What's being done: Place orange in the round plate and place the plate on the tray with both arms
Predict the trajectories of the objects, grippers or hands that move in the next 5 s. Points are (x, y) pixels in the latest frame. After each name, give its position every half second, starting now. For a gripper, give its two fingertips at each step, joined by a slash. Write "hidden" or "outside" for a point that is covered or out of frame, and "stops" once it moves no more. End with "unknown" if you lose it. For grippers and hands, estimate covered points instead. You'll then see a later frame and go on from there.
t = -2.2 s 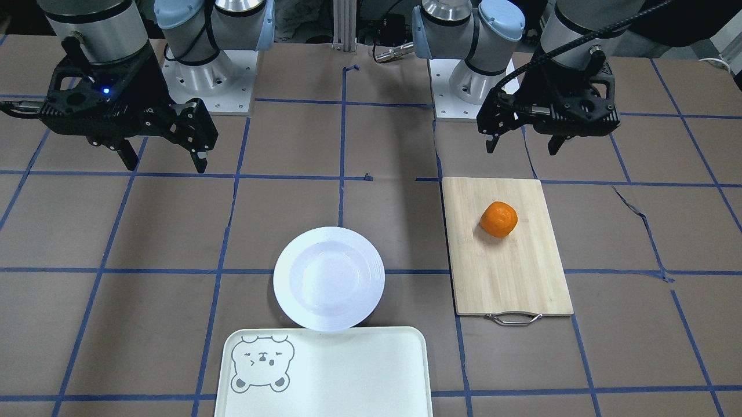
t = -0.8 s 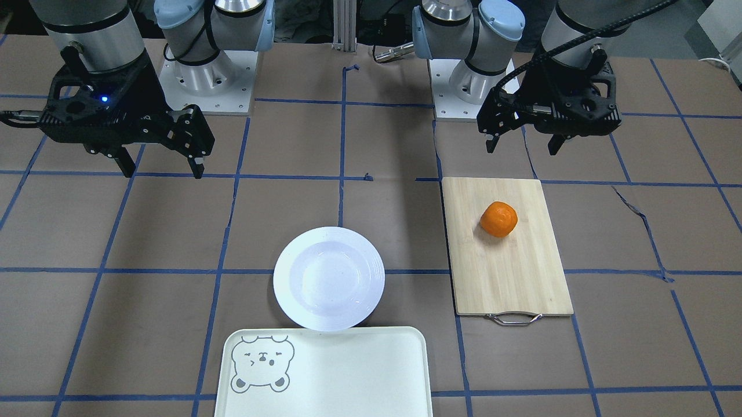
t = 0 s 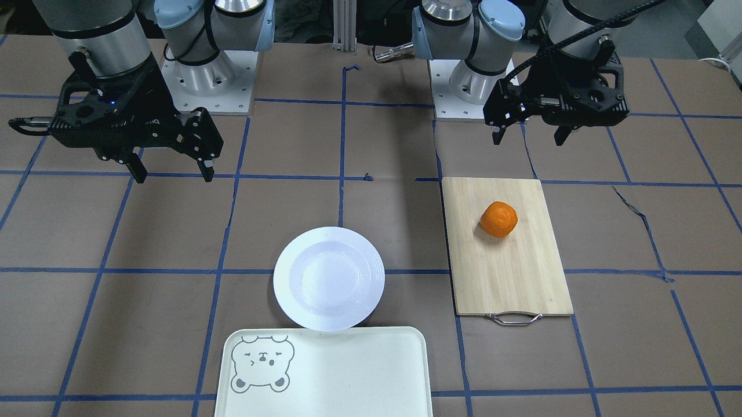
orange: (499, 219) (499, 219) (499, 219) (499, 219) (499, 220) (499, 221) (478, 233) (441, 256) (404, 278) (372, 286) (345, 282)
robot's left gripper: (555, 142)/(498, 142) (568, 149)/(517, 155) (547, 175)/(509, 192) (525, 192)/(493, 213) (519, 205)/(489, 225) (513, 212)/(488, 228) (514, 224)/(490, 239) (491, 253)/(467, 270) (405, 274)/(382, 295) (339, 277)/(317, 299) (342, 261)/(312, 287)
robot's right gripper: (209, 178)/(148, 179) (208, 175)/(147, 176) (211, 161)/(150, 162) stops

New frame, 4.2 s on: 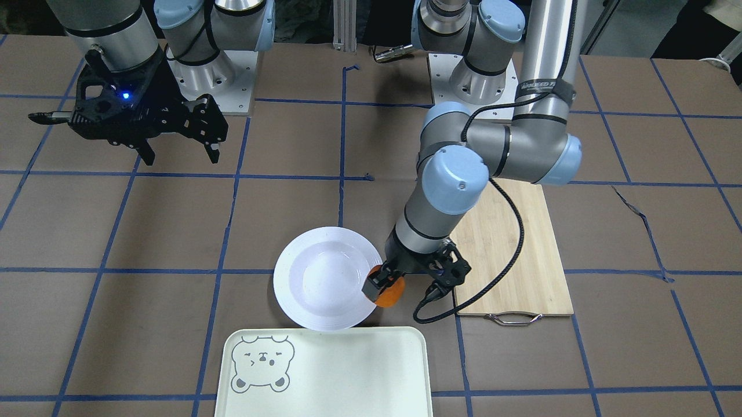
orange: (387, 288) (360, 284) (332, 280) (320, 278) (320, 278) (320, 278) (320, 278) (320, 278) (320, 278) (320, 278) (333, 284)
robot's left gripper: (368, 279)/(345, 301) (334, 273)/(311, 294) (358, 260)/(325, 285) (421, 233)/(379, 251) (472, 172)/(421, 177) (485, 144)/(432, 146) (514, 146)/(461, 147) (519, 151)/(465, 151) stops
robot's right gripper: (214, 160)/(155, 162) (214, 160)/(155, 162) (213, 160)/(154, 161) (217, 160)/(159, 162) (242, 170)/(190, 176) (264, 214)/(221, 224) (292, 242)/(259, 255) (304, 258)/(277, 269) (307, 261)/(281, 271) (311, 262)/(288, 268) (312, 263)/(294, 267)

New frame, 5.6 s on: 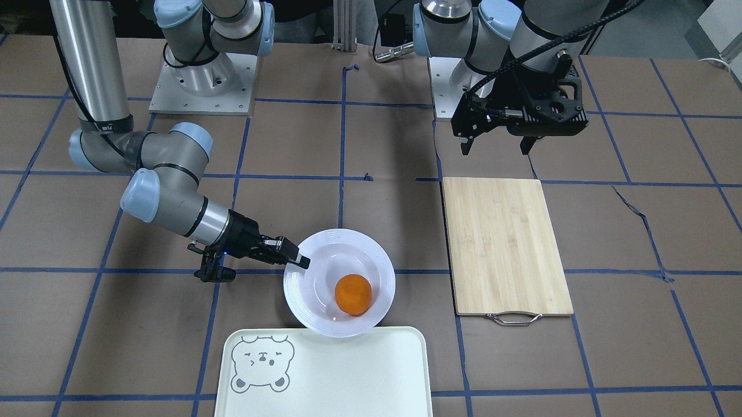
orange: (354, 294) (353, 295) (351, 293) (347, 316) (341, 351) (334, 377) (327, 403) (316, 406) stops
white round plate: (340, 283) (340, 282) (334, 281) (327, 303) (320, 337) (313, 360) (307, 383) (302, 384) stops
robot's right gripper: (309, 265)/(301, 266) (306, 265)/(304, 265) (303, 262)/(301, 262) (295, 269)/(293, 269) (281, 338)/(278, 338) (270, 367)/(268, 366) (273, 368)/(271, 367) (267, 372)/(263, 370) (232, 383)/(207, 374) (168, 347)/(127, 335) (165, 236)/(114, 226)

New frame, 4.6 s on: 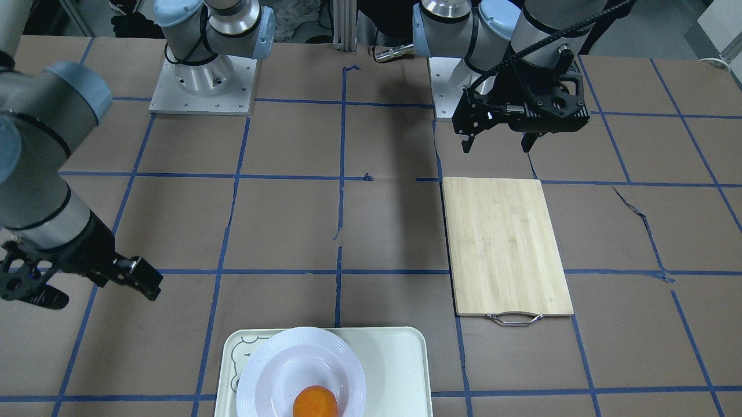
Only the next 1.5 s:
robot's right gripper: (158, 321)/(113, 308) (173, 211)/(120, 202) (178, 156)/(118, 148) (186, 147)/(124, 141)

